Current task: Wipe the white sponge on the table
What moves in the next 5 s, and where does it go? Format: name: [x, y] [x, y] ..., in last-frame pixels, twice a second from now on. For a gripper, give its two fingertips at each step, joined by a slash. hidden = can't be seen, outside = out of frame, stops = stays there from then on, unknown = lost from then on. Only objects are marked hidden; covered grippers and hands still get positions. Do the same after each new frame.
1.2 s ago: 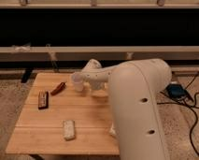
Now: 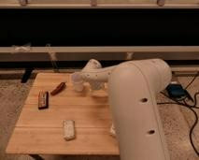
white sponge: [69, 130] [69, 130] [69, 130] [69, 130] [69, 130] [69, 130] [69, 130] [69, 130] [72, 126] [77, 117] [77, 113]
robot's right gripper: [91, 93]/[108, 90] [91, 93]/[108, 90] [91, 93]/[108, 90] [87, 95]/[104, 91] [75, 109]/[93, 102] [63, 125]/[83, 115] [57, 132]/[76, 121] [59, 131]/[72, 124] [68, 124]/[70, 123] [76, 113]/[77, 113] [75, 108]/[76, 108]

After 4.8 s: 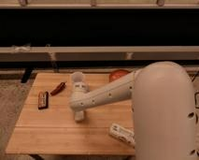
white sponge: [80, 113] [73, 114] [69, 119] [73, 122] [82, 116] [80, 108] [72, 110] [77, 112] [82, 113] [85, 110] [82, 110]
robot's right gripper: [77, 109]/[78, 109] [71, 108]/[72, 108] [65, 114]/[66, 113] [70, 118]/[71, 117] [78, 112]/[80, 111] [77, 104]/[79, 104] [71, 105]/[72, 104] [64, 113]/[66, 113] [74, 113]/[75, 113] [83, 105]/[85, 105] [77, 101]/[78, 100]

